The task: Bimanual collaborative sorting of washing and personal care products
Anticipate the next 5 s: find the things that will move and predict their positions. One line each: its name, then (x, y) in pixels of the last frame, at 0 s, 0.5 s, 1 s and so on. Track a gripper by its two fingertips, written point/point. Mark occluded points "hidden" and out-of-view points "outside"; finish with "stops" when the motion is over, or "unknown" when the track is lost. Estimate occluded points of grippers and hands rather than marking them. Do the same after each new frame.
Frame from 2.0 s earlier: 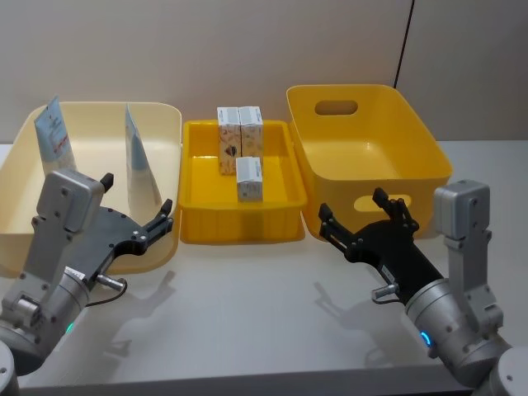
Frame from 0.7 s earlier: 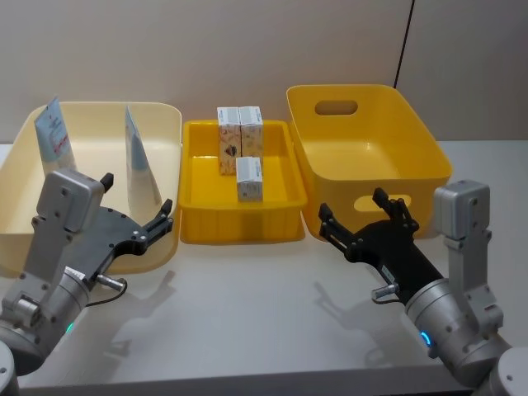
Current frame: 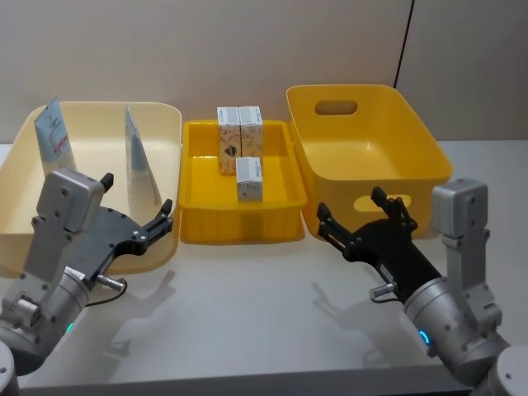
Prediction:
small white-topped carton: (250, 187) (250, 187) (250, 187) (250, 187) (250, 187) (250, 187) (250, 187) (249, 187) (246, 185) (248, 175) (255, 151)
robot's right gripper: (322, 209)/(375, 191) (283, 204)/(335, 180) (264, 200)/(313, 174) (251, 181)/(300, 158) (237, 178)/(286, 157) (225, 186)/(272, 166) (220, 185)/(267, 167) (221, 183)/(265, 167) (231, 178)/(254, 170) (233, 178)/(253, 171) (238, 152)/(258, 144)

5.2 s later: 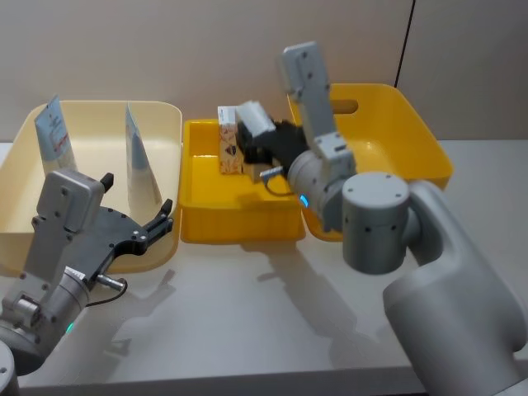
small white-topped carton: (258, 141) (303, 69) (358, 40) (373, 67) (360, 104) (345, 137) (330, 169) (327, 176) stops
robot's right gripper: (243, 126)/(265, 119) (286, 39)/(309, 35) (358, 8)/(383, 7) (371, 48)/(394, 47) (341, 100)/(363, 98) (318, 130)/(341, 127) (302, 140)/(346, 134) (302, 136)/(350, 129) (314, 106)/(365, 97) (328, 76)/(383, 65) (332, 66)/(389, 55)

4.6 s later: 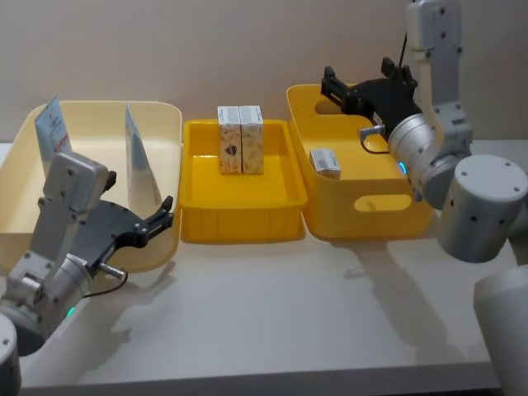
blue and white tube: (142, 168) (142, 168) (142, 168) (142, 168) (142, 168) (141, 167) (139, 166) (138, 164) (132, 145) (125, 121) (132, 86)
robot's left gripper: (113, 173)/(167, 199) (108, 164)/(160, 188) (102, 146)/(156, 169) (106, 141)/(158, 162) (107, 142)/(157, 161) (113, 140)/(162, 157) (125, 142)/(154, 152) (132, 145)/(147, 150) (130, 142)/(144, 147) (118, 117)/(133, 123) (124, 53)/(140, 60)
robot's right gripper: (329, 73)/(385, 62) (333, 65)/(390, 53) stops

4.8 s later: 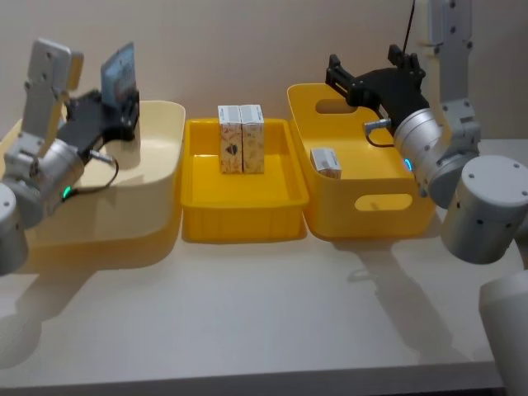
blue and white tube: (121, 107) (149, 54) (170, 14) (167, 29) (182, 31) (203, 31) (210, 38) (215, 44) (215, 47) (214, 51) (210, 54)
cream plastic bin: (91, 173) (88, 190) (87, 203) stops
robot's left gripper: (118, 86)/(133, 92) (143, 5)/(159, 12) outside outside/(175, 0) outside/(190, 1) outside/(215, 2) (214, 6)/(228, 12) (224, 10)/(237, 16) (226, 10)/(240, 16) (221, 11)/(235, 17) (217, 13)/(231, 19)
robot's right gripper: (334, 62)/(392, 50) (330, 63)/(387, 50) (309, 71)/(364, 56) (298, 81)/(352, 64) (271, 92)/(321, 71) (250, 100)/(298, 75) (245, 81)/(294, 56) (214, 80)/(262, 53) (195, 96)/(238, 69) (193, 93)/(235, 70) (186, 78)/(231, 63)

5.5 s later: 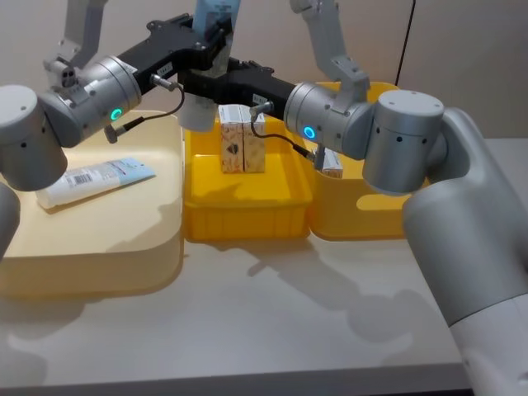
blue and white tube: (208, 60) (205, 61) (200, 62) (199, 63) (200, 62) (213, 57) (260, 46) (325, 33) (363, 49) (359, 111) (356, 161)
robot's left gripper: (213, 14)/(227, 20) (208, 14)/(222, 20) (201, 14)/(215, 19) (197, 14)/(211, 19) (192, 12)/(213, 20) (182, 8)/(224, 24) stops
robot's right gripper: (181, 75)/(227, 63) (182, 74)/(223, 64) (185, 73)/(217, 64) (187, 72)/(215, 65) (190, 71)/(214, 65) (198, 68)/(218, 62) (248, 52)/(268, 48) (320, 34)/(341, 31) (369, 30)/(398, 26) (376, 32)/(428, 26) (380, 33)/(434, 26)

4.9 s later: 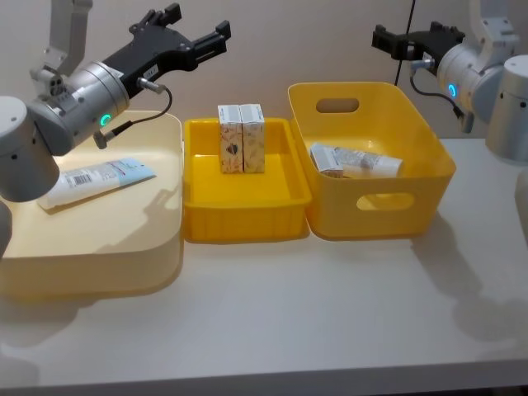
robot's left gripper: (178, 7)/(227, 26) (178, 7)/(227, 26) (179, 8)/(227, 26) (178, 7)/(227, 26) (178, 7)/(227, 26) (171, 18)/(221, 37) (128, 56)/(183, 71) (98, 89)/(157, 102) (104, 142)/(161, 164) (111, 175)/(167, 202) (111, 175)/(167, 202)
robot's right gripper: (380, 33)/(433, 26) (382, 33)/(435, 26) (382, 33)/(436, 26) (382, 32)/(436, 26) (387, 28)/(444, 20) (441, 70)/(502, 62) (470, 103)/outside (471, 116)/outside (398, 154)/(454, 140) (331, 204)/(384, 187) (324, 209)/(377, 192)

